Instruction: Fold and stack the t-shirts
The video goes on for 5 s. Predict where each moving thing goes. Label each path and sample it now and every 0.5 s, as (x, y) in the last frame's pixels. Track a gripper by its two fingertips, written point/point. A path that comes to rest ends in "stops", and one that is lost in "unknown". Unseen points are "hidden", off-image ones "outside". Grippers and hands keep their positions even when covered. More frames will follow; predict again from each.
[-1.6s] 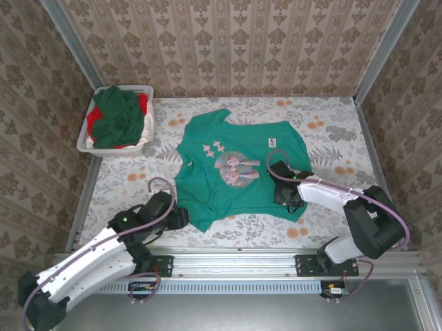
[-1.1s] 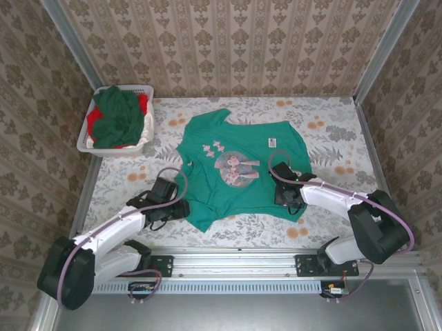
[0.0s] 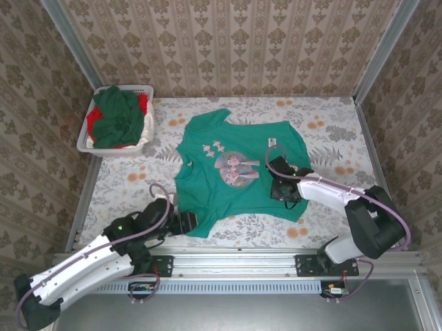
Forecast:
teal printed t-shirt: (238, 171) (238, 165) (237, 160) (235, 159) (235, 161) (235, 161) (235, 161) (236, 162) (237, 160) (239, 153) (239, 150)
robot's left gripper: (181, 222)/(194, 219) (183, 180)/(199, 176) (193, 145)/(203, 142) (184, 164)/(196, 161) (171, 176)/(193, 173) (175, 217)/(194, 217) (187, 223)/(191, 223) (189, 219)/(189, 219) (186, 205)/(186, 205) (198, 152)/(198, 152) (198, 142)/(198, 142)
robot's right gripper: (277, 193)/(288, 195) (277, 183)/(287, 186) (273, 166)/(283, 169) (277, 187)/(289, 190) (286, 201)/(298, 204) (286, 200)/(296, 203) (288, 197)/(290, 197) (296, 193)/(296, 193) (301, 192)/(301, 193) (295, 168)/(296, 168) (294, 156)/(294, 156)

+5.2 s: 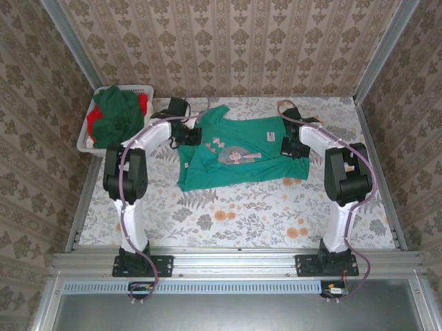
robot's left gripper: (199, 142)/(199, 142) (180, 153)/(193, 153) (185, 182)/(194, 181) (186, 175)/(186, 175) (181, 170)/(189, 169) (190, 158)/(202, 159) (199, 162)/(211, 163) (206, 160)/(218, 162) (207, 165)/(219, 167) (216, 157)/(216, 157) (224, 150)/(225, 151)
robot's right gripper: (294, 155)/(295, 155) (296, 162)/(305, 164) (296, 176)/(304, 177) (307, 180)/(307, 180) (306, 185)/(314, 188) (293, 161)/(303, 164) (303, 157)/(304, 157) (298, 156)/(309, 160) (304, 155)/(319, 160) (305, 156)/(320, 161) (303, 162)/(318, 167)

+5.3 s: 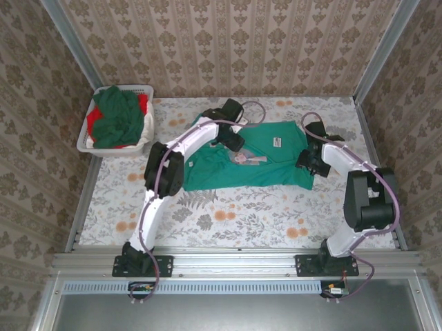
robot's left gripper: (226, 138)/(236, 146) (198, 148)/(212, 159) (204, 150)/(210, 156) (207, 153)/(212, 159) (206, 156)/(211, 164) (209, 152)/(210, 152) (211, 147)/(213, 150) (214, 134)/(219, 142) (176, 144)/(196, 148) (189, 170)/(197, 169) (187, 170)/(193, 169)
robot's right gripper: (304, 166)/(319, 172) (302, 167)/(318, 173) (302, 168)/(318, 174) (302, 168)/(318, 174) (302, 168)/(318, 174) (304, 166)/(321, 172) (304, 167)/(321, 173) (302, 165)/(319, 171) (241, 153)/(252, 154) (220, 148)/(229, 148) (225, 147)/(232, 146)

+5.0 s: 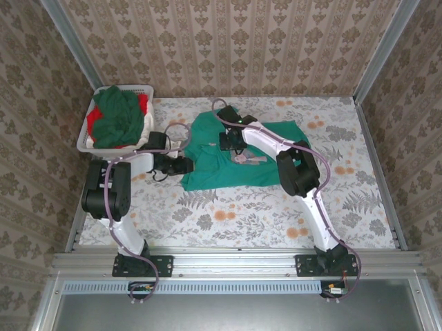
teal printed t-shirt: (245, 152) (245, 152) (245, 152) (246, 152) (247, 152) (250, 154) (249, 155) (240, 157) stops
robot's left gripper: (187, 170)/(193, 168) (191, 172)/(195, 172) (191, 172)/(196, 171) (200, 143)/(212, 146) (213, 146)/(215, 146) (208, 141)/(217, 144) (198, 169)/(210, 173) (182, 170)/(196, 172) (178, 171)/(192, 173) (176, 171)/(190, 173) (173, 171)/(188, 173)
robot's right gripper: (225, 147)/(232, 146) (233, 145)/(233, 145) (249, 148)/(262, 149) (271, 178)/(284, 179) (275, 177)/(289, 180) (278, 182)/(292, 185) (288, 171)/(303, 176) (302, 178)/(315, 182) (298, 184)/(310, 187) (284, 186)/(295, 188) (286, 182)/(300, 186)

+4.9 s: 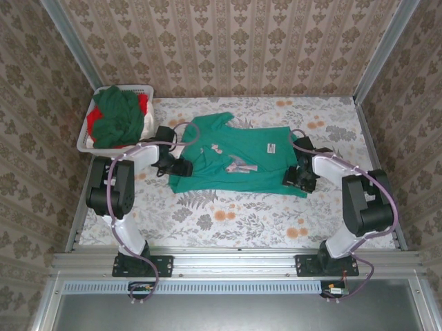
robot's left gripper: (174, 171)/(188, 173) (180, 162)/(196, 166) (210, 153)/(222, 157) (206, 143)/(218, 146) (185, 149)/(205, 156) (164, 176)/(177, 179) (169, 171)/(172, 171) (163, 175)/(169, 176) (153, 165)/(174, 170) (188, 112)/(207, 114) (190, 117)/(202, 117)
robot's right gripper: (287, 185)/(301, 189) (275, 172)/(289, 175) (273, 176)/(290, 178) (268, 188)/(286, 188) (273, 188)/(292, 189) (274, 188)/(293, 188) (280, 191)/(297, 191) (293, 194)/(310, 192) (291, 172)/(311, 172) (285, 130)/(300, 133) (278, 128)/(291, 131)

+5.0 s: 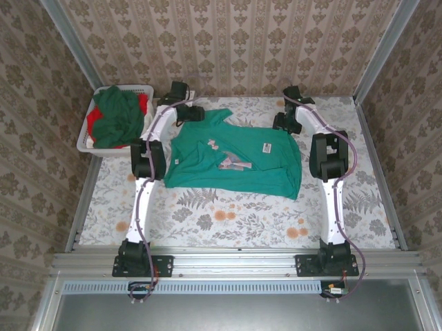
teal printed t-shirt: (233, 156) (233, 156) (233, 156) (233, 155) (233, 160) (233, 166) (233, 169) (232, 170) stops
robot's left gripper: (190, 117)/(202, 117) (198, 120)/(202, 120) (183, 115)/(199, 117) (189, 121)/(191, 122) (185, 121)/(185, 121) (180, 143)/(180, 143) (177, 155)/(177, 155) (174, 160)/(175, 160) (170, 163)/(175, 162) (165, 152)/(178, 152) (182, 162)/(184, 162)
robot's right gripper: (278, 128)/(291, 130) (282, 131)/(284, 132) (282, 136)/(283, 136) (281, 131)/(281, 131) (286, 128)/(287, 128) (288, 146)/(289, 147) (288, 155)/(289, 155) (288, 158)/(290, 158) (278, 153)/(285, 155) (251, 164)/(257, 164) (251, 167)/(259, 166)

